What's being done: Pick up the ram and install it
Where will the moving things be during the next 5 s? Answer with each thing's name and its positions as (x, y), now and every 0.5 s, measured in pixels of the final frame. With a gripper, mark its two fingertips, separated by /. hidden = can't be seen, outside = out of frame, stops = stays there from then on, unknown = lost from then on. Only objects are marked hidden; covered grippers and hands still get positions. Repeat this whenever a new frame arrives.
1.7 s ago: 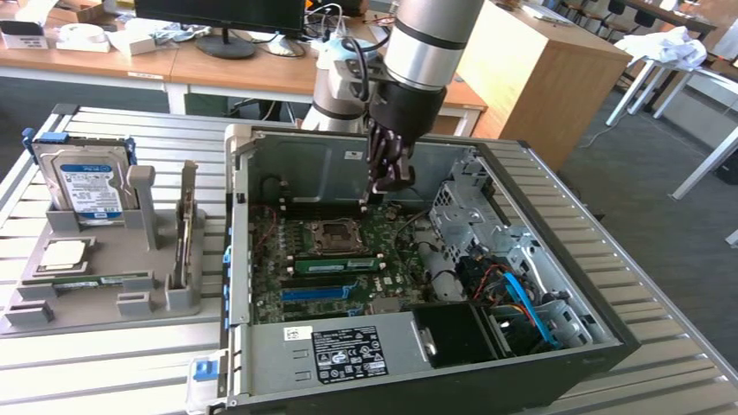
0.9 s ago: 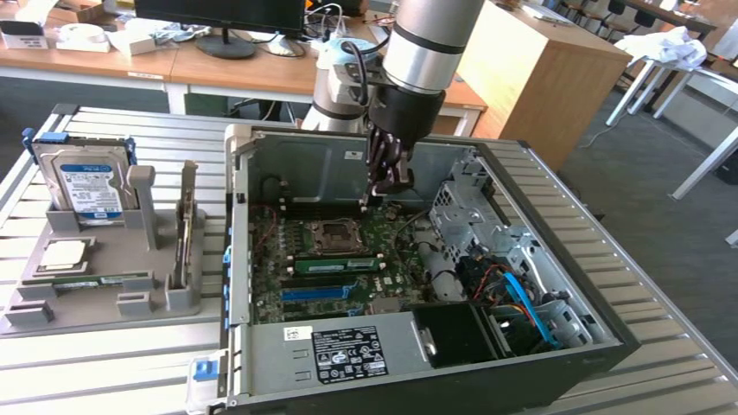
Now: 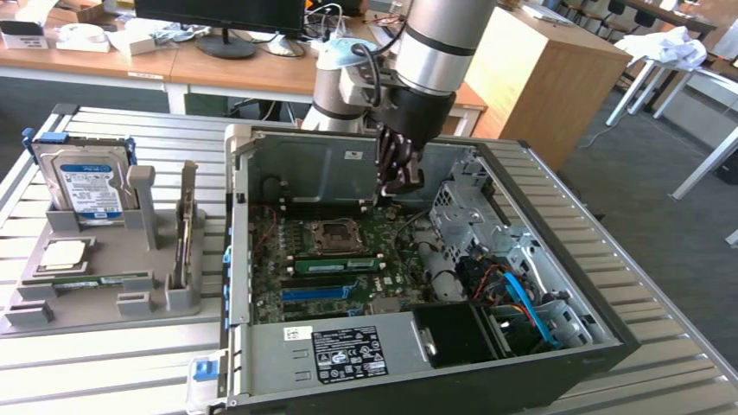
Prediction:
gripper: (381, 205)/(381, 205) (387, 205)/(387, 205) (393, 205)/(393, 205) (394, 205)/(394, 205) (394, 206)/(394, 206) (393, 208)/(393, 208) (392, 209)/(392, 210) (392, 211)/(392, 211) stops

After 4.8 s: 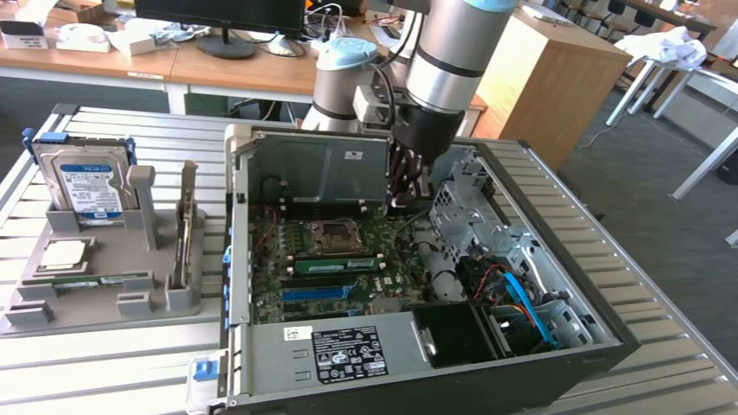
gripper: (390, 216)/(390, 216) (390, 218)/(390, 218) (389, 219)/(389, 220) (389, 221)/(389, 221) (388, 222)/(388, 222) (387, 224)/(387, 225) (387, 227)/(387, 227) (386, 230)/(386, 230) (385, 232)/(385, 232) stops

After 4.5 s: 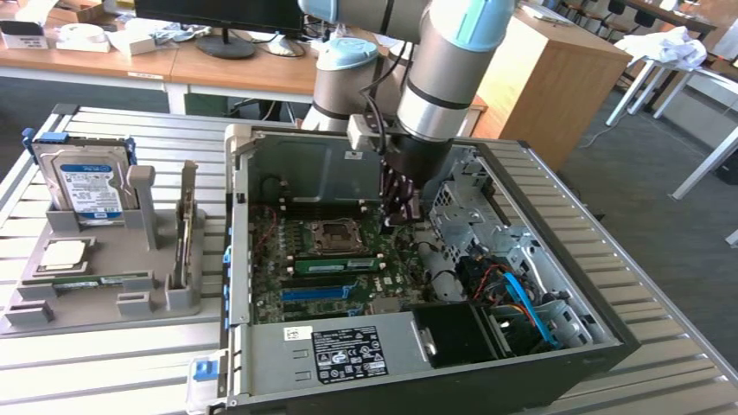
gripper: (384, 234)/(384, 234) (383, 237)/(383, 237) (382, 239)/(382, 240) (382, 241)/(382, 241) (381, 243)/(381, 243) (381, 244)/(381, 244) (381, 245)/(381, 245) stops

